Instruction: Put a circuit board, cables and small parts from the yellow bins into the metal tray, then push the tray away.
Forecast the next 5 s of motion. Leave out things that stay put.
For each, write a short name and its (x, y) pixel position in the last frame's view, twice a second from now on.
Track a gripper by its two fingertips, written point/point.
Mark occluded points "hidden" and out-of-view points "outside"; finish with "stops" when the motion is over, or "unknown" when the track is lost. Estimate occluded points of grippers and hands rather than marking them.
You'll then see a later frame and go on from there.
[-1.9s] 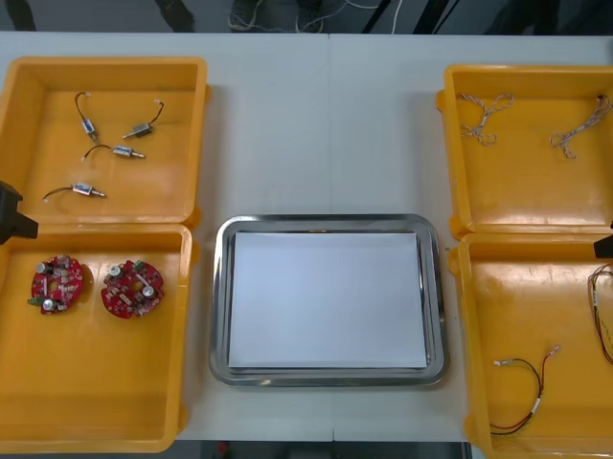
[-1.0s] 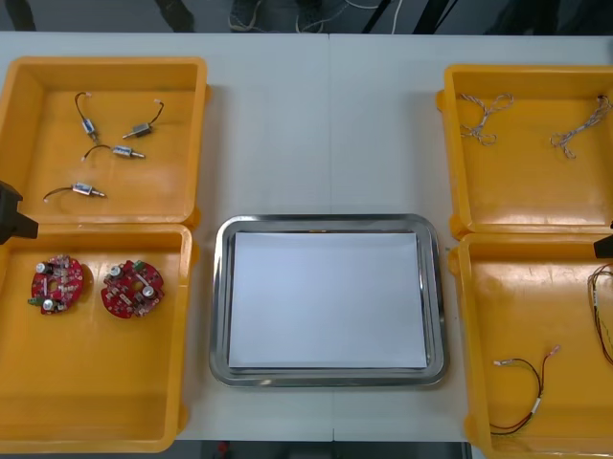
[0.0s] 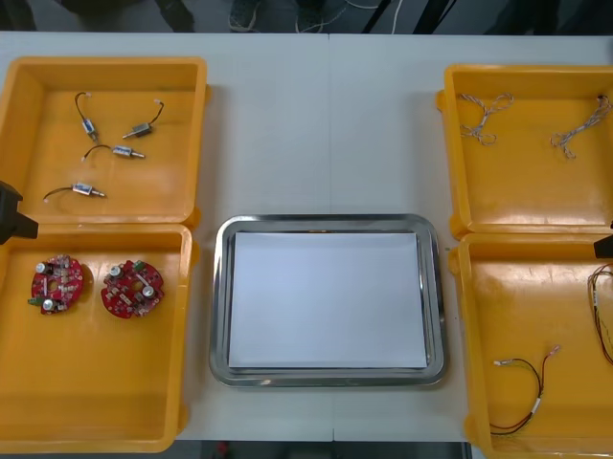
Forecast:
left gripper: (22, 198)/(36, 231) (22, 198)/(36, 231) (22, 198)/(36, 231) (22, 198)/(36, 231) (22, 198)/(36, 231) (22, 198)/(36, 231) (22, 198)/(36, 231) (22, 201)/(36, 235) (20, 214)/(34, 247) (14, 245)/(28, 275) (10, 260)/(26, 286)
right gripper: (595, 250)/(611, 225) (595, 250)/(611, 225) (595, 250)/(611, 225) (595, 250)/(611, 225) (595, 250)/(611, 225) (595, 250)/(611, 225) (595, 250)/(611, 225) (594, 250)/(611, 225) (592, 263)/(609, 239) (579, 294)/(595, 271) (562, 315)/(576, 294)

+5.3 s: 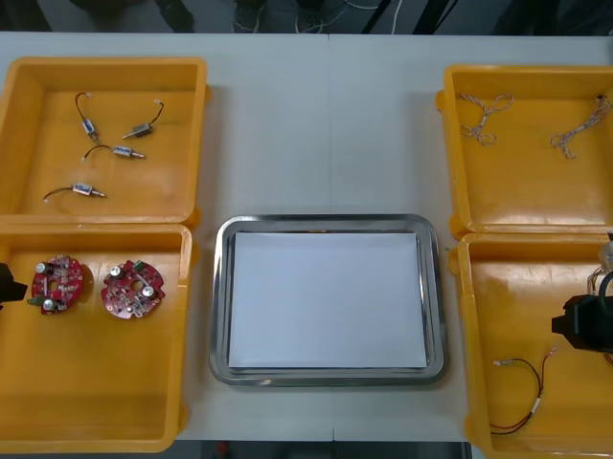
round red circuit board: (57, 284) (57, 284) (57, 284) (57, 284) (57, 284) (57, 284) (57, 284) (56, 285) (55, 287) (57, 294) (67, 312)
red, black and yellow cable harness: (530, 394) (530, 394) (530, 394) (530, 394) (530, 394) (530, 392) (532, 387) (537, 376) (542, 363) (548, 351) (548, 349)
left gripper: (8, 269)/(26, 292) (8, 279)/(29, 294) (16, 282)/(42, 307) (37, 300)/(57, 329) (50, 295)/(69, 323) (50, 293)/(69, 321) (51, 292)/(68, 318) (53, 295)/(67, 312) (53, 298)/(64, 310) (54, 306)/(65, 318) (63, 323)/(74, 335)
right gripper: (553, 326)/(566, 306) (542, 332)/(554, 313) (543, 342)/(553, 324) (538, 342)/(550, 325) (530, 344)/(542, 329) (530, 344)/(538, 333) (533, 338)/(538, 331) (541, 320)/(546, 313) (549, 302)/(553, 295) (553, 288)/(558, 281) (556, 288)/(563, 278)

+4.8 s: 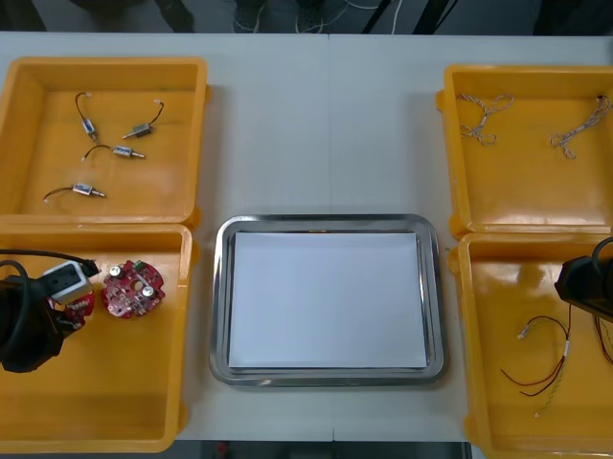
round red circuit board: (67, 306) (66, 324) (65, 338) stops
left gripper: (62, 317)/(74, 329) (64, 335)/(75, 347) (65, 348)/(78, 362) (66, 344)/(86, 365) (67, 340)/(93, 367) (49, 329)/(77, 354) (31, 317)/(60, 341) (22, 319)/(51, 342) (19, 329)/(48, 353) (20, 340)/(48, 366) (36, 356)/(63, 381)
right gripper: (556, 287)/(560, 280) (557, 289)/(567, 274) (559, 293)/(574, 271) (565, 304)/(580, 282) (570, 315)/(586, 293) (565, 321)/(580, 302) (560, 328)/(573, 312) (555, 333)/(568, 318) (550, 338)/(562, 323) (547, 342)/(557, 327) (552, 348)/(556, 329)

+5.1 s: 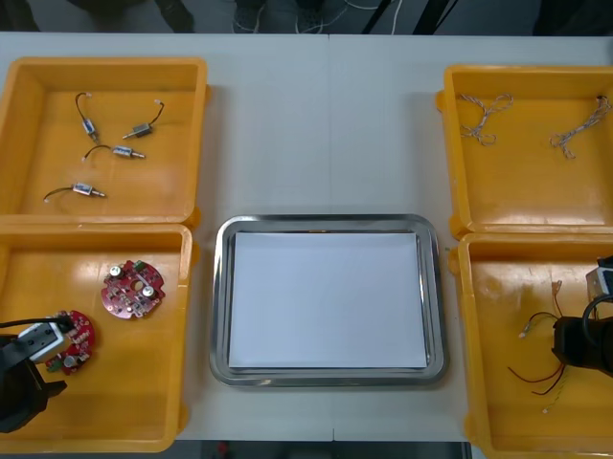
round red circuit board: (67, 341) (67, 341) (67, 341) (67, 341) (67, 341) (69, 343) (64, 338) (40, 323) (17, 308) (29, 284) (50, 265)
red, black and yellow cable harness: (550, 345) (579, 324) (605, 306) (611, 277) (579, 252) (534, 267) (503, 283) (495, 291) (488, 299) stops
left gripper: (39, 360)/(66, 384) (45, 357)/(71, 381) (45, 356)/(71, 380) (50, 359)/(75, 383) (50, 359)/(74, 383) (53, 360)/(70, 377) (49, 353)/(58, 363) (24, 340)/(33, 350) (0, 326)/(8, 338) (10, 302)/(20, 315) (34, 282)/(45, 295)
right gripper: (553, 349)/(556, 330) (588, 327)/(589, 308) outside outside outside (530, 248)/(535, 242) (495, 265)/(500, 258) (486, 274)/(491, 267) (477, 284)/(482, 276) stops

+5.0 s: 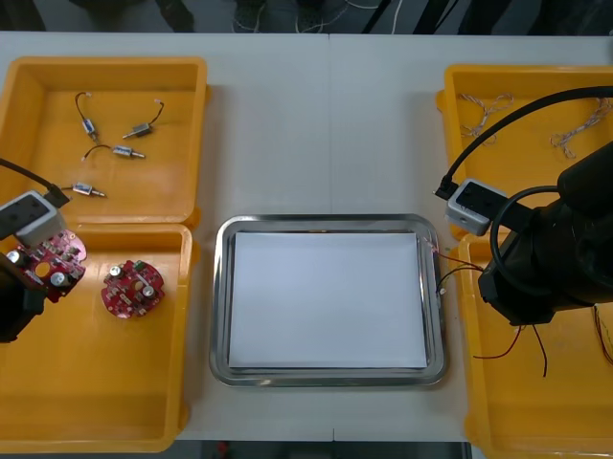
round red circuit board: (50, 265) (106, 264) (161, 263) (211, 265) (243, 275) (256, 292) (261, 304) (264, 313) stops
red, black and yellow cable harness: (492, 299) (493, 299) (493, 299) (493, 299) (494, 300) (495, 300) (495, 300) (495, 300) (495, 300) (492, 299) (450, 304)
left gripper: (34, 282)/(45, 295) (101, 279)/(113, 291) (169, 277)/(181, 288) (223, 276)/(235, 286) (257, 286)/(270, 293) (273, 303)/(286, 309) (278, 314)/(292, 319) (281, 322)/(294, 327) (277, 321)/(297, 328) (269, 317)/(302, 329) (243, 280)/(268, 302)
right gripper: (481, 283)/(486, 275) (482, 283)/(486, 275) (483, 283)/(487, 275) (483, 283)/(488, 275) (483, 283)/(488, 276) (485, 284)/(489, 276) (485, 284)/(490, 276) (486, 284)/(490, 276) (485, 284)/(490, 276) (482, 282)/(487, 274) (440, 290)/(443, 282)

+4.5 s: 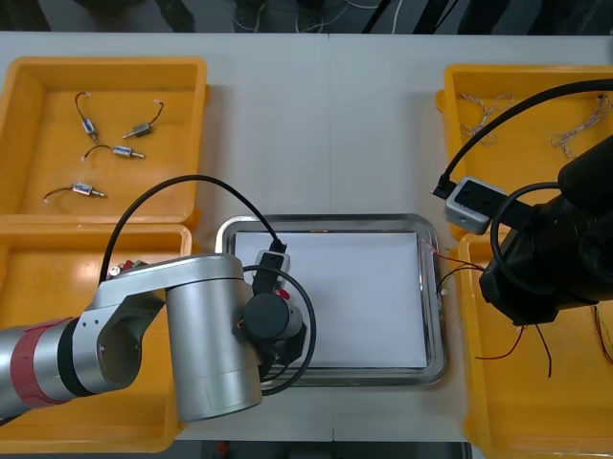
red, black and yellow cable harness: (492, 299) (450, 304) (408, 308) (390, 314) (370, 316) (372, 329) stops
left gripper: (269, 317)/(302, 329) (243, 280)/(268, 302) (217, 242)/(234, 274) (168, 201)/(165, 234) (103, 189)/(63, 203) (70, 184)/(27, 200) (56, 161)/(17, 181) (66, 159)/(33, 182) (77, 158)/(48, 182) (88, 162)/(61, 187) (99, 169)/(73, 194)
right gripper: (482, 282)/(487, 274) (440, 290)/(443, 282) (397, 299)/(399, 290) (381, 306)/(382, 297) (363, 306)/(364, 297) (367, 317)/(368, 308) (366, 324)/(370, 298) (379, 302)/(385, 275) (393, 280)/(400, 252) (434, 235)/(445, 207) (494, 175)/(510, 146)

